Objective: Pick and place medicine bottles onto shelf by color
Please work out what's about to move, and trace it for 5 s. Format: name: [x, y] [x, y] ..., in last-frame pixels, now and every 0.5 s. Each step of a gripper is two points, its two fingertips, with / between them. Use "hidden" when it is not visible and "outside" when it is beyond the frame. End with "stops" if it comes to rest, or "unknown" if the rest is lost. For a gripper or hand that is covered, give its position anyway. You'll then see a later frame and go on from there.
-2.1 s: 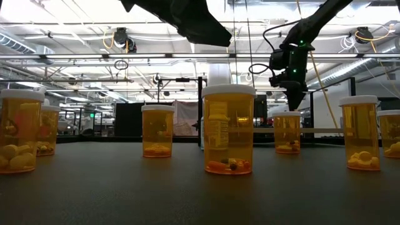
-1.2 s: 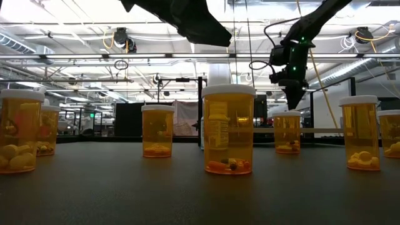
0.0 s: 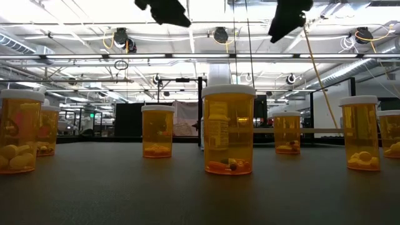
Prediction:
amber pill bottle with white cap: [394, 134] [394, 134] [394, 134] [394, 134] [394, 134] [394, 134] [394, 134] [396, 134] [387, 124] [354, 106] [316, 86]
left gripper: [185, 10]/[190, 25] [154, 14]/[158, 19] [111, 23]/[109, 27] [96, 22]/[92, 27] [104, 39]/[101, 44] [109, 29]/[104, 34] [112, 23]/[107, 29] [112, 23]/[107, 29] [112, 21]/[109, 27] [125, 28]/[121, 33] [141, 37]/[137, 42]
right gripper: [273, 43]/[269, 34] [333, 58]/[331, 55] [372, 72]/[367, 69] [380, 82]/[374, 80] [386, 88]/[379, 86] [399, 107]/[377, 111] [399, 112]/[377, 114] [399, 119]/[383, 121] [390, 110]/[375, 112] [356, 96]/[346, 96] [318, 81]/[311, 79]

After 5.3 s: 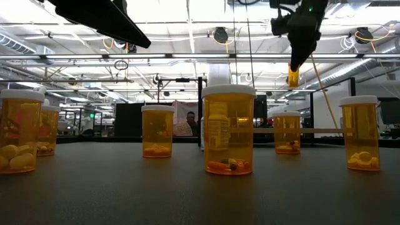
amber pill bottle with white cap: [293, 74] [296, 84] [299, 95] [302, 106] [304, 111] [306, 116] stops
left gripper: [150, 43]/[147, 47] [150, 43]/[147, 48] [151, 44]/[148, 49] [151, 44]/[148, 49] [152, 44]/[148, 49] [152, 44]/[149, 49] [152, 44]/[149, 49] [152, 44]/[149, 49] [161, 45]/[159, 49] [178, 57]/[175, 61] [197, 44]/[196, 57]
right gripper: [294, 72]/[291, 69] [297, 82]/[294, 80] [301, 93]/[296, 91] [304, 104]/[299, 103] [305, 108]/[301, 107] [306, 113]/[302, 112] [306, 115]/[302, 114] [297, 106]/[294, 104] [287, 78]/[284, 73] [278, 65]/[276, 61] [267, 63]/[265, 60]

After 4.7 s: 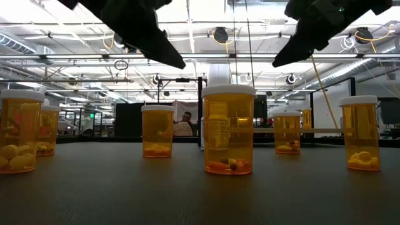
white melatonin bottle: [216, 127] [216, 127] [216, 127] [216, 127] [218, 127] [220, 127] [222, 126] [221, 114] [227, 78] [232, 62] [237, 56]
left gripper: [185, 64]/[182, 68] [201, 38]/[201, 53] [201, 59]/[197, 63] [215, 87]/[207, 91] [222, 102]/[212, 105] [223, 108]/[214, 109] [224, 112]/[216, 111] [223, 100]/[215, 100] [230, 65]/[218, 69] [234, 48]/[220, 55] [241, 40]/[226, 50]
right gripper: [275, 67]/[273, 64] [263, 61]/[262, 59] [265, 67]/[260, 64] [270, 72]/[262, 68] [272, 74]/[263, 70] [272, 74]/[264, 70] [271, 73]/[264, 70] [264, 68]/[260, 65] [253, 60]/[250, 57] [243, 64]/[240, 62] [236, 63]/[237, 67]

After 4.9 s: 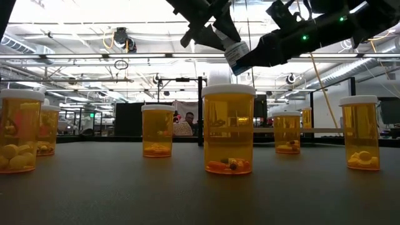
white melatonin bottle: [237, 56] [239, 54] [240, 51] [240, 44] [240, 33] [239, 26] [238, 27] [238, 28] [237, 33] [239, 44] [246, 50]
left gripper: [240, 41]/[225, 51] [243, 36]/[229, 46] [232, 26]/[220, 39] [227, 29]/[218, 41] [225, 41]/[219, 51] [228, 41]/[224, 51] [236, 44]/[231, 52] [240, 47]/[234, 55] [238, 53]/[232, 59] [240, 62]/[234, 68] [247, 68]/[241, 74]
right gripper: [236, 63]/[238, 67] [237, 64]/[237, 68] [236, 62]/[237, 65] [236, 55]/[238, 59] [237, 44]/[239, 51] [237, 39]/[240, 46] [236, 39]/[239, 46] [235, 39]/[238, 46] [240, 47]/[242, 53] [257, 31]/[258, 40] [254, 24]/[252, 24]

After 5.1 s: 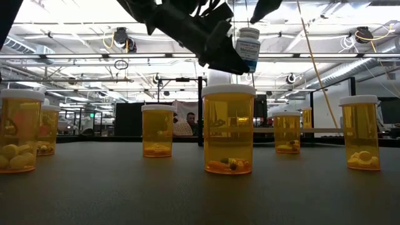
white melatonin bottle: [247, 51] [249, 61] [251, 63] [253, 64] [257, 67] [261, 76] [263, 84] [266, 97] [271, 111] [275, 116] [275, 116]
left gripper: [249, 69]/[242, 74] [251, 81]/[244, 84] [250, 77]/[241, 82] [249, 74]/[238, 79] [243, 71]/[233, 77] [238, 67]/[229, 73] [238, 66]/[231, 73] [242, 61]/[235, 68] stops
right gripper: [252, 23]/[250, 21] [249, 42]/[244, 41] [253, 48]/[247, 45] [256, 54]/[250, 50] [261, 61]/[254, 56] [264, 72]/[258, 66] [266, 80]/[262, 76] [269, 93]/[265, 90] [274, 107]/[270, 104] [279, 112]/[274, 109] [279, 112]/[273, 109]

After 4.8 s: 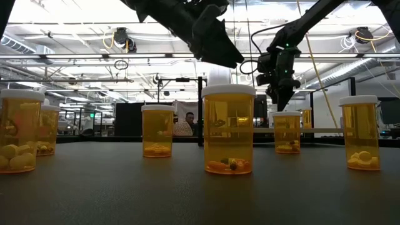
left gripper: [243, 60]/[236, 67] [243, 60]/[236, 67] [243, 60]/[236, 67] [243, 59]/[237, 66] [231, 47]/[228, 52] [224, 46]/[221, 50] [217, 50]/[214, 54] [204, 30]/[201, 34] [210, 17]/[206, 22] [215, 3]/[211, 9] [216, 2]/[211, 7]
right gripper: [279, 112]/[274, 109] [278, 112]/[272, 109] [270, 98]/[264, 97] [264, 60]/[262, 56] [287, 21]/[285, 18] [342, 32]/[338, 29] outside outside outside outside outside

